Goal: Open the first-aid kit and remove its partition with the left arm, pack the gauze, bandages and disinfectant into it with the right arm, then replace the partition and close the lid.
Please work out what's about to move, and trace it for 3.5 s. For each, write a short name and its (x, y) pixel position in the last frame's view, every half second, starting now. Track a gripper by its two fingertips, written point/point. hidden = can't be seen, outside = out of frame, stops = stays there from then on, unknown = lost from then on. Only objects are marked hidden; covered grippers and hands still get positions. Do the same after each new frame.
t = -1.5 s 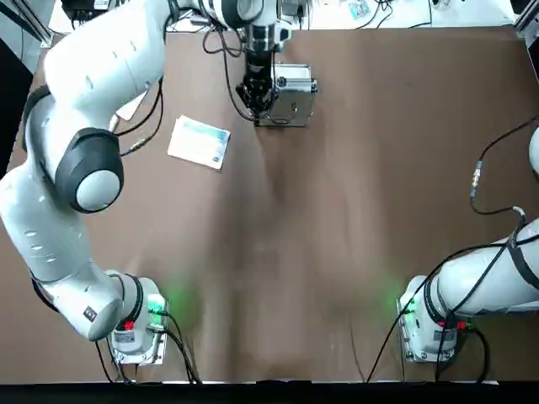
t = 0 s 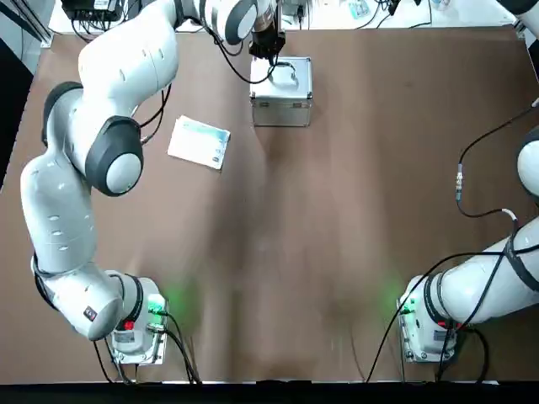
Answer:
left gripper: (270, 64)/(275, 61) (235, 52)/(249, 52) (204, 41)/(227, 43) outside outside outside outside outside
right gripper: (392, 14)/(419, 4) (393, 15)/(419, 3) (393, 16)/(420, 2) (392, 14)/(419, 1) (390, 13)/(417, 0) (380, 15)/(407, 0) (376, 16)/(403, 0) outside

